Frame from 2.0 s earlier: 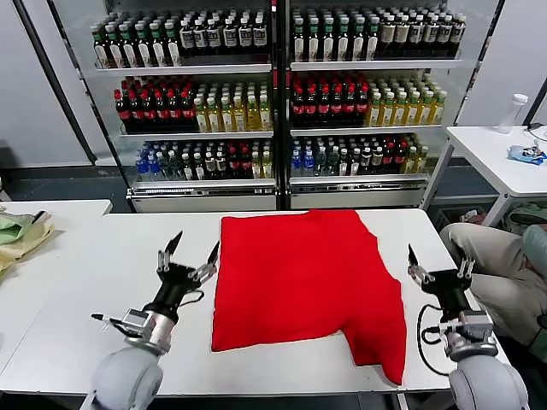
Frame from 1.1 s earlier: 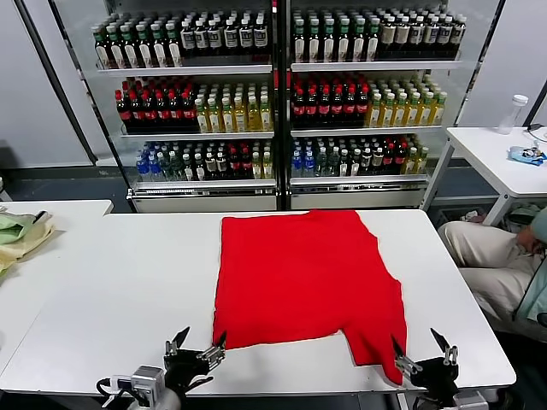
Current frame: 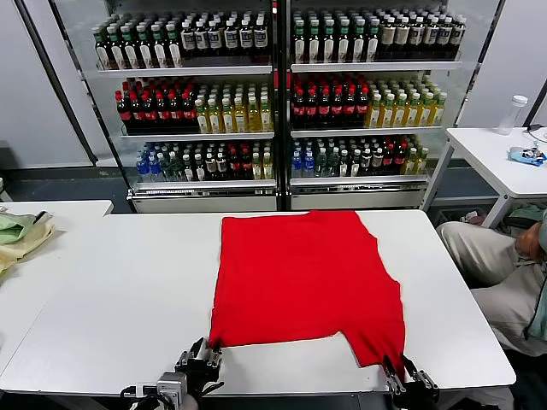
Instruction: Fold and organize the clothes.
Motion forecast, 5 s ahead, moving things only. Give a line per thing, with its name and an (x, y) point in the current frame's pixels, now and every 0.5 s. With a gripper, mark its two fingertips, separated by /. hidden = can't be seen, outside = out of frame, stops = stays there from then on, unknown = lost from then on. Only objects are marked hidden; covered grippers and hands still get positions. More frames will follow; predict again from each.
red t-shirt: (308, 284) (304, 289) (295, 301) (293, 297) (294, 289) (294, 285) (294, 285) (294, 285) (294, 285) (290, 300) (291, 307)
robot's left gripper: (201, 343)/(218, 344) (208, 345)/(210, 345) (180, 366)/(182, 366) (199, 326)/(201, 326) (202, 307)/(204, 307) (192, 303)/(209, 304) (175, 319)/(210, 320) (182, 330)/(207, 331) (198, 334)/(203, 334) (180, 346)/(183, 346) (161, 334)/(182, 335)
robot's right gripper: (397, 363)/(388, 364) (405, 354)/(402, 355) (406, 339)/(403, 339) (378, 307)/(375, 308) (368, 295)/(366, 296) (361, 279)/(344, 284) (403, 308)/(368, 315) (402, 326)/(381, 329) (393, 324)/(391, 324) (402, 337)/(399, 338) (409, 306)/(386, 309)

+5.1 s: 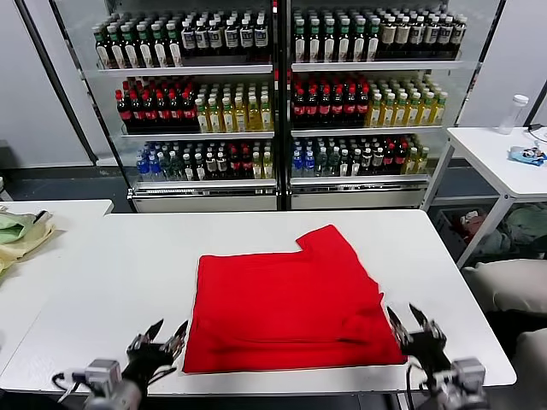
robot's left gripper: (161, 324)/(186, 325) (175, 277)/(206, 277) (179, 262)/(207, 262) (186, 259)/(206, 260) (201, 262)/(205, 262) (194, 260)/(195, 260) (194, 258)/(195, 258) (198, 257)/(200, 257) (201, 259)/(203, 259) (204, 258)/(205, 258) (192, 258)/(194, 258)
robot's right gripper: (406, 292)/(379, 295) (372, 235)/(343, 236) (351, 226)/(325, 226) (340, 228)/(324, 228) (333, 224)/(331, 224) (345, 219)/(343, 219) (349, 219)/(331, 219) (346, 225)/(320, 225) (336, 228)/(325, 227) (334, 223)/(332, 223) (355, 228)/(353, 228)

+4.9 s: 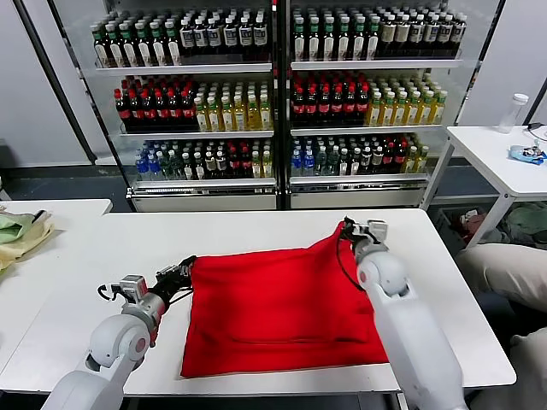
red t-shirt: (291, 308) (291, 315) (292, 326) (292, 328) (292, 328) (257, 326) (221, 324) (199, 323) (230, 321) (240, 325) (240, 325)
robot's left gripper: (193, 258)/(195, 258) (184, 267)/(186, 267) (183, 299)/(185, 300) (170, 303)/(191, 306) (176, 322)/(210, 320) (192, 325)/(208, 324) (177, 317)/(180, 317) (106, 294)/(109, 293) (221, 292)/(223, 292) (222, 273)/(240, 273) (163, 313)/(196, 309)
robot's right gripper: (351, 222)/(348, 222) (368, 251)/(366, 251) (385, 285)/(382, 285) (412, 294)/(386, 294) (426, 297)/(385, 299) (422, 295)/(382, 298) (417, 294)/(377, 297) (414, 292)/(375, 295) (423, 295)/(383, 298) stops

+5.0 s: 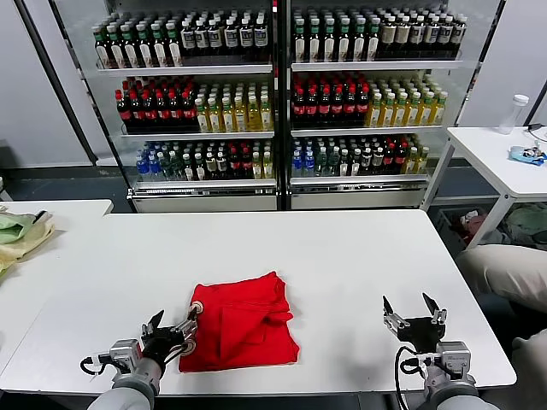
red t-shirt: (240, 325) (240, 325) (192, 315) (148, 304) (172, 299) (245, 305) (250, 308) (250, 308) (259, 309) (283, 309) (300, 308)
robot's left gripper: (163, 313)/(196, 309) (187, 322)/(201, 319) (189, 309)/(190, 309) (86, 284)/(87, 283) (166, 277)/(168, 277) (243, 240)/(257, 237) (143, 237)/(178, 234) (122, 242)/(160, 241) (125, 244)/(163, 244) (129, 247)/(167, 247) (144, 238)/(182, 242)
robot's right gripper: (422, 296)/(383, 299) (423, 296)/(384, 299) (424, 293)/(384, 296) (424, 292)/(385, 295) (430, 298)/(391, 300) (430, 297)/(391, 299) (370, 283)/(336, 286) (311, 302)/(284, 302) (294, 305)/(284, 304) (329, 293)/(326, 293) (377, 287)/(356, 288)

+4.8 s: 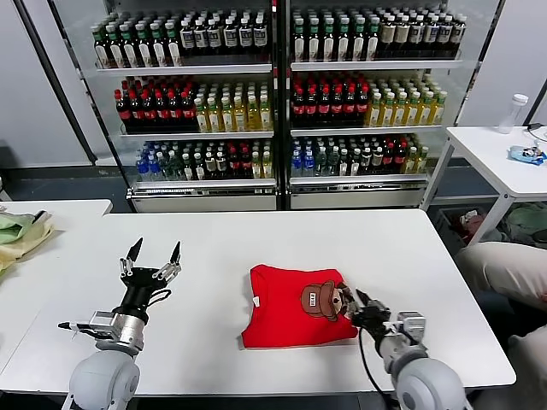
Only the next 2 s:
robot's left gripper: (140, 242)/(177, 245) (153, 237)/(191, 244) (160, 238)/(197, 247) (158, 230)/(195, 238) (155, 222)/(192, 231)
robot's right gripper: (352, 292)/(340, 293) (412, 272)/(377, 274) (436, 248)/(396, 252) (434, 236)/(396, 242) (436, 231)/(399, 239)

